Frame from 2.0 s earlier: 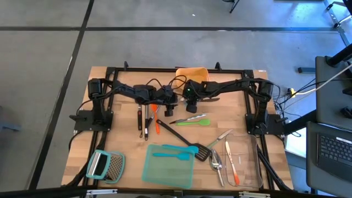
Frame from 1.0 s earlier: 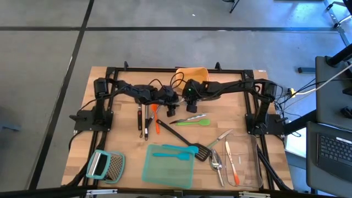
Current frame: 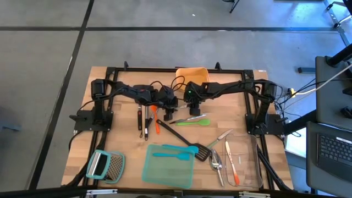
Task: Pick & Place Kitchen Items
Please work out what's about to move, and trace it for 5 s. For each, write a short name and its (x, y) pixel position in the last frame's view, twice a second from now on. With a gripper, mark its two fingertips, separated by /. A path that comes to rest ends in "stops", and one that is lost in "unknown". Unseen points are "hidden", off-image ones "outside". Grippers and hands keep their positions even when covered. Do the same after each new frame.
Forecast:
robot's right gripper: (188, 106)/(188, 102) (187, 110)/(186, 105) (186, 114)/(185, 109) (186, 116)/(185, 111) (185, 114)/(184, 109) (185, 115)/(184, 109) (185, 113)/(184, 111) stops

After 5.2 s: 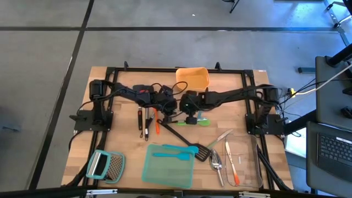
green-handled table knife: (177, 112) (179, 111) (177, 104) (158, 105) (161, 109) (165, 111) (166, 112) (166, 112) (168, 111) (180, 105) (202, 108)
robot's left gripper: (175, 114)/(175, 114) (178, 115)/(178, 115) (179, 108)/(179, 108) (164, 109)/(164, 109) (171, 114)/(170, 114) (172, 116)/(172, 117) (174, 116)/(174, 117) (174, 116)/(174, 117) (177, 112)/(176, 115) (179, 96)/(179, 106) (177, 90)/(179, 101)
robot's right gripper: (184, 109)/(184, 108) (184, 103)/(185, 99) (192, 111)/(196, 104) (180, 120)/(184, 111) (178, 120)/(179, 109) (172, 115)/(173, 105) (166, 116)/(167, 106) (163, 114)/(163, 108) (167, 108)/(167, 108) (177, 103)/(177, 103) (201, 106)/(201, 106)

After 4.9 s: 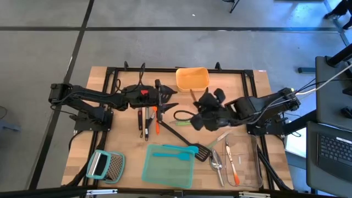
green-handled table knife: (197, 105) (218, 122) (231, 147) (238, 159) (238, 162) (238, 162) (237, 162) stops
robot's left gripper: (178, 92)/(179, 102) (177, 89)/(179, 99) (177, 90)/(179, 100) (177, 89)/(178, 99) (177, 89)/(178, 99) (177, 89)/(178, 99) (177, 89)/(178, 99) (177, 90)/(178, 100) (177, 90)/(178, 100) (178, 92)/(178, 102) (172, 109)/(166, 119)
robot's right gripper: (194, 103)/(194, 103) (215, 120)/(215, 120) (228, 142)/(228, 142) (239, 159)/(239, 159) (237, 160)/(237, 160) (235, 158)/(235, 158) (233, 160)/(233, 160) (231, 160)/(233, 160) (237, 152)/(241, 151) (217, 127)/(221, 123) (199, 109)/(203, 104)

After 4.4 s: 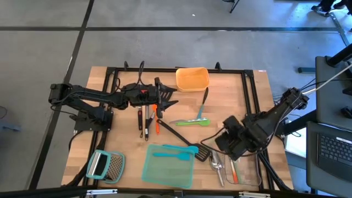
robot's left gripper: (177, 90)/(178, 101) (174, 104)/(170, 115) (170, 113)/(165, 123) (180, 95)/(179, 105) (183, 102)/(180, 111) (179, 103)/(176, 111) (179, 104)/(175, 113) (179, 104)/(175, 112) (179, 103)/(175, 112) (179, 103)/(175, 112) (175, 107)/(173, 115)
robot's right gripper: (223, 133)/(227, 130) (203, 114)/(206, 109) (192, 102)/(195, 97) (195, 107)/(197, 101) (199, 109)/(200, 104) (197, 118)/(198, 113) (196, 122)/(196, 117) (196, 120)/(197, 116) (196, 119)/(197, 116) (195, 119)/(196, 118) (194, 121)/(194, 120)

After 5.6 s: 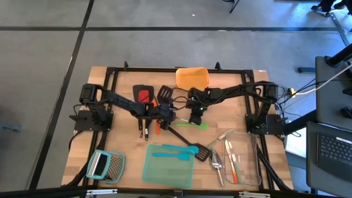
silver table knife: (186, 120) (184, 118) (183, 117) (181, 116) stops
robot's left gripper: (178, 109)/(177, 117) (181, 112)/(180, 121) (180, 109)/(178, 116) (178, 109)/(177, 113) (175, 114)/(175, 114) (173, 119)/(173, 119) (174, 119)/(173, 119) (174, 116)/(174, 116) (175, 116)/(175, 116) (175, 114)/(175, 114) (175, 111)/(174, 114)
robot's right gripper: (189, 122)/(189, 121) (187, 119)/(187, 118) (184, 118)/(184, 118) (182, 118)/(182, 117) (181, 117)/(181, 116) (180, 121)/(179, 119) (180, 121)/(180, 116) (180, 124)/(179, 116) (181, 121)/(181, 114) (181, 119)/(181, 118) (182, 120)/(182, 119)

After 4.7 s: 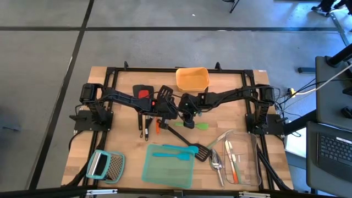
silver table knife: (180, 114) (180, 114) (180, 113) (184, 113) (195, 113) (205, 113) (222, 125) (235, 147) (239, 163) (240, 164) (243, 166)
robot's left gripper: (175, 112)/(175, 113) (172, 104)/(172, 111) (168, 92)/(169, 101) (155, 89)/(157, 97) (152, 84)/(155, 89) (172, 99)/(172, 106) (179, 107)/(179, 114) (168, 88)/(170, 95) (164, 90)/(166, 97) stops
robot's right gripper: (181, 119)/(181, 118) (183, 119)/(183, 118) (180, 115)/(180, 114) (181, 117)/(182, 116) (190, 118)/(191, 117) (210, 127)/(211, 126) (224, 135)/(225, 134) (242, 156)/(243, 156) (244, 169)/(245, 169) (247, 168)/(248, 168) (251, 172)/(252, 172)

